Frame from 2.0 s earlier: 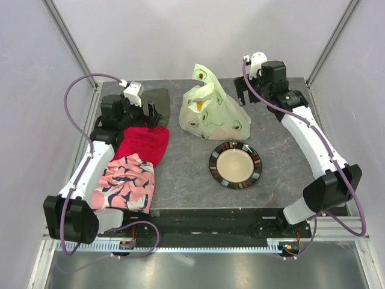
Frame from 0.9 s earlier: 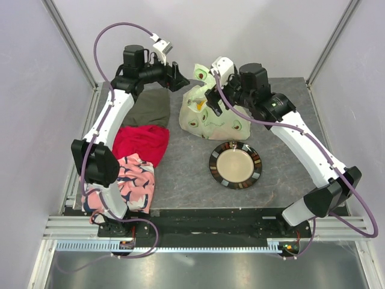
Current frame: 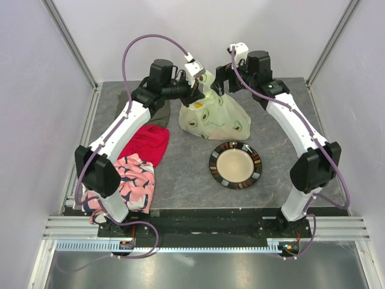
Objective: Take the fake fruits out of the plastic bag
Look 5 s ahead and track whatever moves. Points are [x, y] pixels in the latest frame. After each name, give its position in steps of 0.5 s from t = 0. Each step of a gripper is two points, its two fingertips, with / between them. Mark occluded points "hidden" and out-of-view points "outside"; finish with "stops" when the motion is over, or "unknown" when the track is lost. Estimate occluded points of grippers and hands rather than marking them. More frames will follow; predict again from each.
light green avocado-print plastic bag: [214, 111] [213, 111] [213, 113] [211, 103] [207, 80] [210, 79] [215, 103] [216, 107] [218, 107] [215, 114] [216, 114]
dark red apple: hidden hidden hidden hidden hidden hidden [221, 113] [217, 111] [216, 114] [212, 120] [212, 123]
yellow pear: [199, 105] [196, 108] [195, 109] hidden hidden [200, 73] hidden hidden hidden hidden hidden
robot's left gripper: [204, 96]/[204, 96] [185, 100]/[185, 100] [179, 102]/[179, 102] [178, 88]/[178, 88] [183, 38]/[183, 38] [180, 59]/[180, 59] [189, 126]/[189, 126] [191, 120]/[191, 120] [189, 118]/[189, 118] [180, 132]/[180, 132] [182, 126]/[182, 126]
robot's right gripper: [212, 86]/[228, 79] [196, 76]/[196, 76] [187, 81]/[200, 71] [203, 75]/[203, 75] [233, 28]/[233, 28] [255, 41]/[255, 41] [238, 113]/[249, 107] [220, 108]/[224, 105] [234, 122]/[235, 122] [229, 123]/[231, 122] [218, 125]/[219, 124]

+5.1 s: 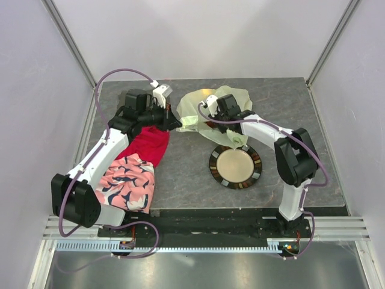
dark red apple: [212, 123] [212, 123] [209, 120] [208, 118] [210, 115] [210, 119] [217, 159] [218, 160] [210, 143] [222, 157] [227, 161]
robot's left gripper: [182, 124]/[182, 124] [182, 122]/[182, 122] [183, 119]/[183, 119] [184, 121]/[184, 121] [185, 121]/[185, 121] [186, 118]/[186, 118] stops
robot's right gripper: [219, 128]/[221, 127] [219, 132]/[221, 130] [208, 121]/[219, 112] [203, 122]/[218, 116] [205, 119]/[217, 114] [208, 114]/[219, 104] [217, 165]/[218, 150] [220, 168]/[220, 154] [211, 148]/[212, 132] [223, 164]/[222, 149] [221, 162]/[221, 146]

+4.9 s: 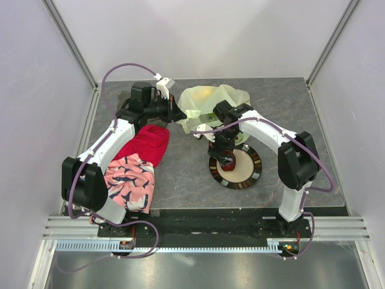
green starfruit: [217, 113] hidden hidden [209, 110] hidden hidden [235, 118] [254, 157] [244, 157] stops
robot's left gripper: [186, 116]/[186, 116] [186, 118]/[186, 118] [186, 122]/[186, 122] [186, 122]/[186, 122] [186, 122]/[186, 122] [187, 118]/[187, 118] [188, 114]/[188, 114] [190, 113]/[190, 113] [187, 116]/[187, 116] [188, 117]/[188, 117] [186, 118]/[194, 125]
robot's right gripper: [221, 165]/[222, 149] [208, 130]/[211, 116] [217, 117]/[223, 111] [210, 112]/[220, 103] [214, 114]/[220, 107] [212, 106]/[218, 97] [234, 128]/[240, 119] [249, 164]/[254, 156] [237, 160]/[246, 149] [233, 119]/[240, 101] [211, 121]/[219, 113]

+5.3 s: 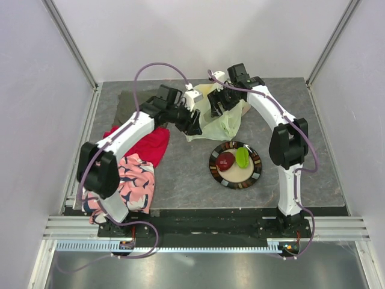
light green avocado-print plastic bag: [217, 113] [227, 112] [232, 112] [228, 113] [223, 111] [223, 109] [223, 109] [223, 106] [225, 104] [227, 105] [229, 106]
robot's left gripper: [195, 127]/[201, 132] [199, 121]/[199, 121] [202, 114]/[202, 114] [202, 116]/[202, 116] [201, 119]/[201, 119] stops
robot's right gripper: [212, 116]/[223, 108] [248, 121]/[262, 114] [227, 108]/[236, 96] [222, 115]/[229, 111] [230, 112]/[239, 108] [230, 112]/[242, 107] [216, 106]/[223, 102] [223, 113]/[234, 107] [234, 106]/[248, 100] [241, 112]/[254, 105] [244, 112]/[250, 108]

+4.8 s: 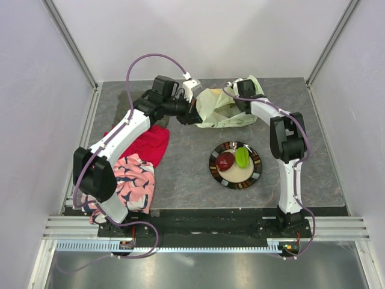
light green avocado-print plastic bag: [229, 105] [229, 108] [229, 108] [228, 107] [229, 107] [229, 108] [229, 108] [225, 110] [223, 113] [224, 112] [221, 120]
watermelon slice: hidden [233, 105] [232, 105] [228, 130] [231, 165] [232, 173] stops
yellow pear: hidden hidden hidden hidden [215, 102] [215, 104] [215, 104] [215, 104] hidden [210, 107] [209, 115]
robot's left gripper: [202, 121]/[202, 121] [203, 118]/[203, 118] [201, 115]/[201, 115] [201, 112]/[201, 112] [196, 111]/[196, 111] [192, 116]/[192, 116] [193, 117]/[193, 117] [195, 116]/[195, 116] [194, 120]/[194, 120] [197, 111]/[197, 111] [188, 124]/[188, 124]
robot's right gripper: [247, 112]/[252, 108] [230, 108]/[236, 105] [230, 109]/[234, 104] [244, 159]/[244, 149] [240, 187]/[237, 179] [234, 191]/[229, 174] [226, 167]/[228, 143] [232, 123]/[240, 116] [218, 110]/[224, 104] [221, 115]/[225, 112] [238, 114]/[244, 110]

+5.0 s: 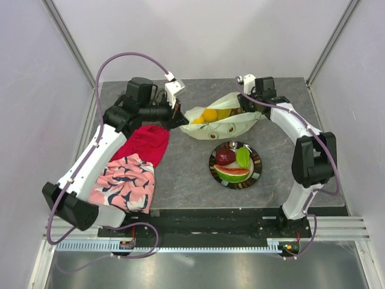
light green avocado-print plastic bag: [221, 119] [213, 130] [213, 125] [214, 121] [212, 121] [211, 119] [209, 115] stops
yellow pear: [209, 115] hidden [210, 113] [207, 111] [207, 110] [202, 112] [201, 104] [216, 113] [241, 124] [257, 165] [251, 162]
orange fruit: [198, 122] hidden hidden [200, 115] [197, 114] hidden hidden [194, 110] stops
robot's left gripper: [189, 122]/[189, 122] [183, 128]/[183, 128] [183, 117]/[183, 117] [188, 118]/[188, 118] [191, 119]/[191, 119] [191, 121]/[191, 121] [185, 112]/[185, 112] [184, 103]/[184, 103] [186, 102]/[186, 102] [182, 103]/[182, 103] [182, 104]/[182, 104]
robot's right gripper: [241, 113]/[247, 109] [207, 124]/[212, 117] [199, 116]/[208, 109] [196, 110]/[204, 107] [193, 110]/[203, 108] [190, 117]/[196, 115] [206, 106]/[211, 102] [217, 115]/[221, 110] [252, 133]/[257, 127] [261, 165]/[264, 158] [255, 162]/[259, 156]

